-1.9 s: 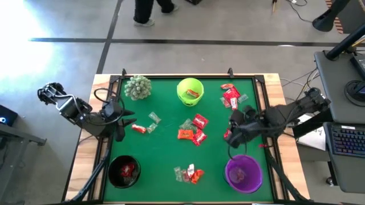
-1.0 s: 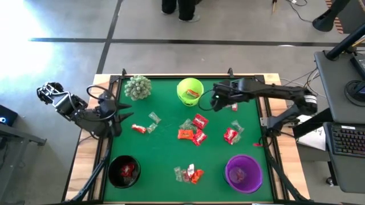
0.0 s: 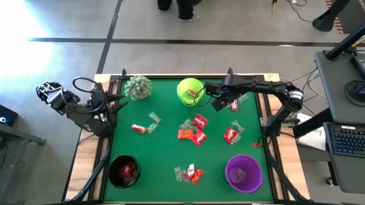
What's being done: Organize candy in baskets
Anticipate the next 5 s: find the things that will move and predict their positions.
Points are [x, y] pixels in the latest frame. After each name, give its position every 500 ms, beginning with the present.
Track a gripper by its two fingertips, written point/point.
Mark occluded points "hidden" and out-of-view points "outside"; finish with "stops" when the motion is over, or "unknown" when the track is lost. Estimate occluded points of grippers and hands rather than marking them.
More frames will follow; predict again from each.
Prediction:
orange and white wrapped candy: [234, 103] [234, 103] [234, 103] [234, 104] hidden hidden hidden hidden hidden [189, 96] [189, 95]
robot's right gripper: [226, 101]/[231, 98] [232, 104]/[237, 102] [231, 106]/[237, 105] [235, 107]/[239, 106] [235, 105]/[236, 105] [232, 97]/[232, 97] [209, 83]/[209, 83] [194, 83]/[195, 83] [192, 84]/[195, 82] [198, 99]/[201, 97] [216, 113]/[220, 110]

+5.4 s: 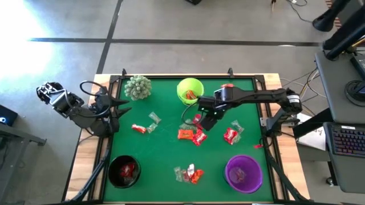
orange wrapped candy: [185, 134] [185, 134] [185, 134] [185, 134] [185, 134] [184, 133] [183, 114] [184, 90] [189, 90] stops
robot's right gripper: [210, 121]/[212, 118] [195, 130]/[197, 126] [188, 135]/[189, 130] [184, 137]/[184, 132] [185, 138]/[185, 135] [186, 138]/[186, 138] [178, 116]/[178, 116] [186, 89]/[186, 89] [193, 83]/[194, 82] [206, 90]/[209, 87] [208, 91]/[211, 88]

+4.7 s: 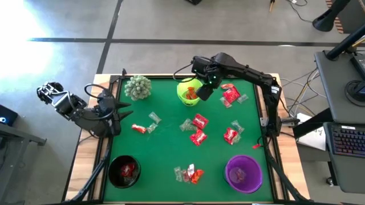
robot's left gripper: [132, 105]/[134, 111] [136, 103]/[139, 108] [152, 117]/[154, 121] [156, 133]/[161, 136] [169, 156]/[175, 157] [170, 172]/[176, 174] [176, 173]/[183, 174] [175, 171]/[179, 172] [176, 172]/[178, 173] stops
robot's right gripper: [208, 92]/[211, 88] [212, 87]/[215, 84] [217, 86]/[220, 83] [223, 86]/[226, 82] [226, 85]/[229, 80] [226, 85]/[229, 81] [226, 85]/[229, 81] [226, 88]/[228, 83] stops

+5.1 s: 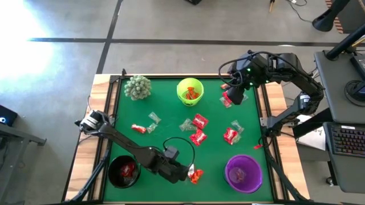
clear wrapped candy: hidden [173, 139] [163, 112] [160, 96] [157, 81] [163, 85] [163, 88] [165, 88] [168, 89] [170, 90] [174, 89]
robot's left gripper: [179, 166]/[181, 167] [174, 134]/[175, 135] [165, 106]/[166, 107] [160, 87]/[161, 88] [157, 76]/[159, 77] [165, 78]/[166, 80] [166, 82]/[167, 84] [166, 83]/[167, 84] [171, 81]/[171, 83] [174, 85]/[174, 86] [179, 84]/[179, 86]
robot's right gripper: [226, 89]/[228, 84] [225, 90]/[227, 86] [223, 91]/[225, 86] [213, 97]/[214, 92] [220, 90]/[221, 85] [210, 92]/[212, 87] [203, 104]/[204, 100] [200, 108]/[203, 102] [182, 96]/[184, 89] [177, 93]/[179, 85] [176, 97]/[177, 89]

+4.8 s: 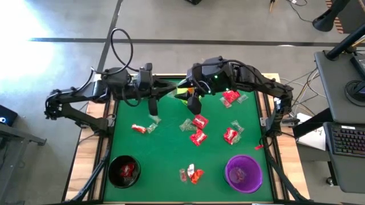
robot's left gripper: [177, 84]/[177, 86] [180, 81]/[180, 83] [180, 82]/[180, 83] [176, 81]/[177, 86] [171, 91]/[172, 95] [162, 95]/[163, 99] [154, 97]/[155, 101] stops
robot's right gripper: [176, 96]/[178, 88] [176, 96]/[177, 90] [176, 93]/[176, 93] [185, 105]/[185, 104] [203, 120]/[203, 119] [214, 136]/[215, 136] [240, 152]/[240, 152] [243, 169]/[243, 168] [244, 172]/[244, 172] [248, 175]/[249, 174] [246, 176]/[250, 172]

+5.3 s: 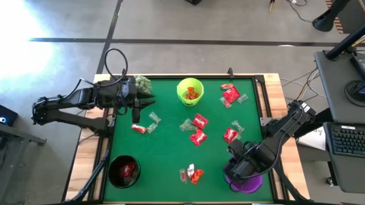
robot's left gripper: [155, 96]/[156, 101] [161, 99]/[162, 103] [151, 101]/[154, 104] [150, 106]/[154, 110] [144, 117]/[148, 120] [145, 124]/[149, 128] [137, 125]/[139, 130] [137, 125]/[138, 132] [138, 126]/[140, 133] [140, 128]/[141, 132] [144, 129]/[144, 130]
robot's right gripper: [232, 162]/[236, 159] [220, 116]/[224, 113] [234, 91]/[238, 87] [240, 84]/[244, 80] stops

